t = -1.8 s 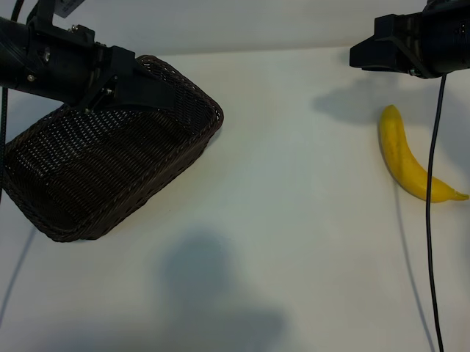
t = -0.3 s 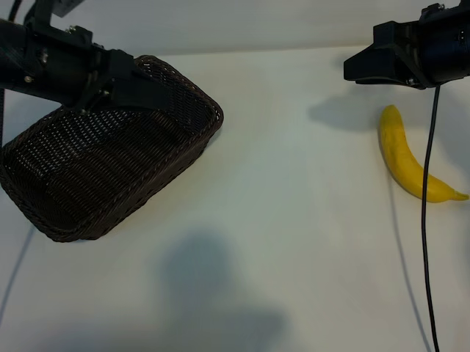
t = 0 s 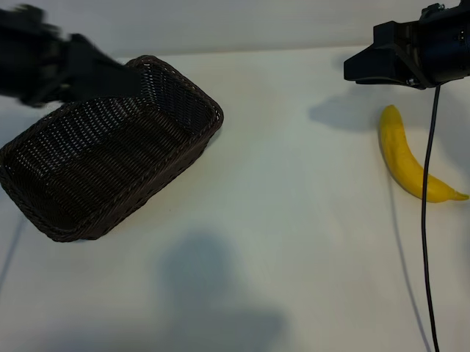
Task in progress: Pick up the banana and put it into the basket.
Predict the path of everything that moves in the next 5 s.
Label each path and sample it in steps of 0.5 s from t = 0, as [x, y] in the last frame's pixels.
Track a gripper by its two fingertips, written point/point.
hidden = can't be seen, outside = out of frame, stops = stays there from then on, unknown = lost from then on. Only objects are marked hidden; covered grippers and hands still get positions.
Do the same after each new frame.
robot's left gripper: [115, 84]/[134, 83] outside outside outside/[8, 172] outside outside outside outside outside outside/[5, 177] [2, 204]/[18, 183]
robot's right gripper: [347, 70]/[357, 74] [347, 70]/[357, 74] [348, 68]/[358, 71] [353, 57]/[364, 61] stops

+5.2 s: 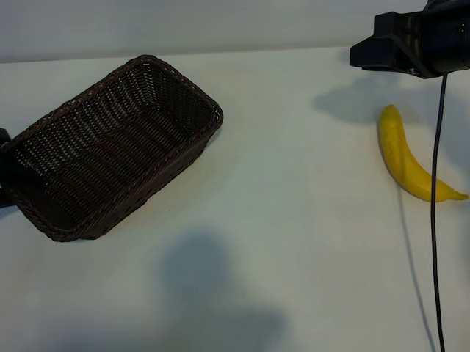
dark brown wicker basket: [111, 149] [111, 147] [117, 130] [122, 99] [168, 104] [225, 119] [237, 133] [241, 143] stops
robot's left gripper: [13, 200]/[29, 180] [26, 201]/[34, 191] [30, 192]/[36, 184] [25, 128]/[30, 120] [58, 99]/[67, 94] [142, 114]/[152, 111] [152, 123]/[161, 121] [156, 132]/[165, 130] [155, 132]/[164, 130] [154, 132]/[164, 130] [147, 133]/[175, 123]

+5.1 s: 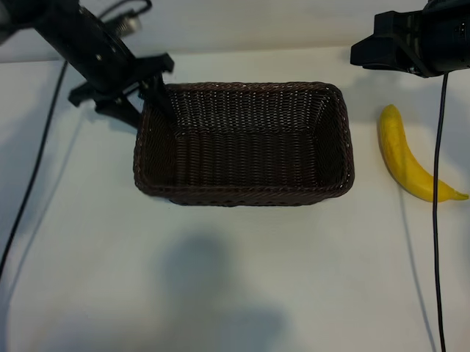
robot's left gripper: [144, 125]/[173, 116] [62, 29]/[87, 20] [130, 107]/[144, 96] [96, 122]/[114, 116] [88, 114]/[108, 109] [88, 111]/[107, 105] stops
robot's right gripper: [354, 55]/[365, 59] [353, 56]/[364, 60] [353, 56]/[364, 60] [354, 59]/[365, 63] [365, 76]/[380, 75] [374, 80]/[402, 74] [409, 99]/[440, 90] [407, 127]/[438, 119] [400, 147]/[429, 140] [388, 155]/[416, 148] [389, 163]/[417, 156]

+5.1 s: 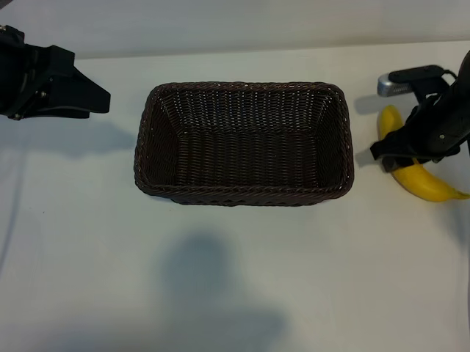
yellow banana: [410, 164] [413, 162] [424, 93] [377, 65] [309, 100] [275, 120] [281, 133] [279, 146] [269, 141] stops
robot's right gripper: [389, 167]/[416, 161] [391, 168]/[412, 163] [401, 100]/[424, 94] [354, 71]/[375, 66] [275, 107]/[294, 95] [262, 135]/[279, 120] [266, 140]/[283, 125] [267, 135]/[294, 113] [343, 76]/[365, 67] [393, 64]/[414, 64] [396, 79]/[416, 81]

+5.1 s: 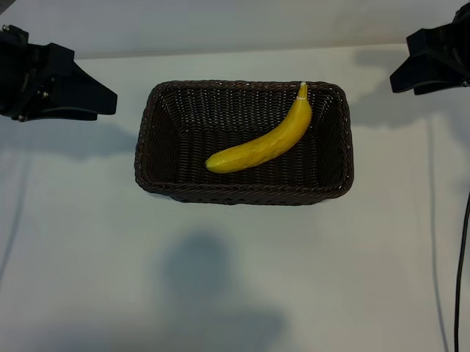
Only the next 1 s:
robot's right gripper: [395, 84]/[415, 86] [390, 78]/[410, 82] [386, 75]/[405, 79]

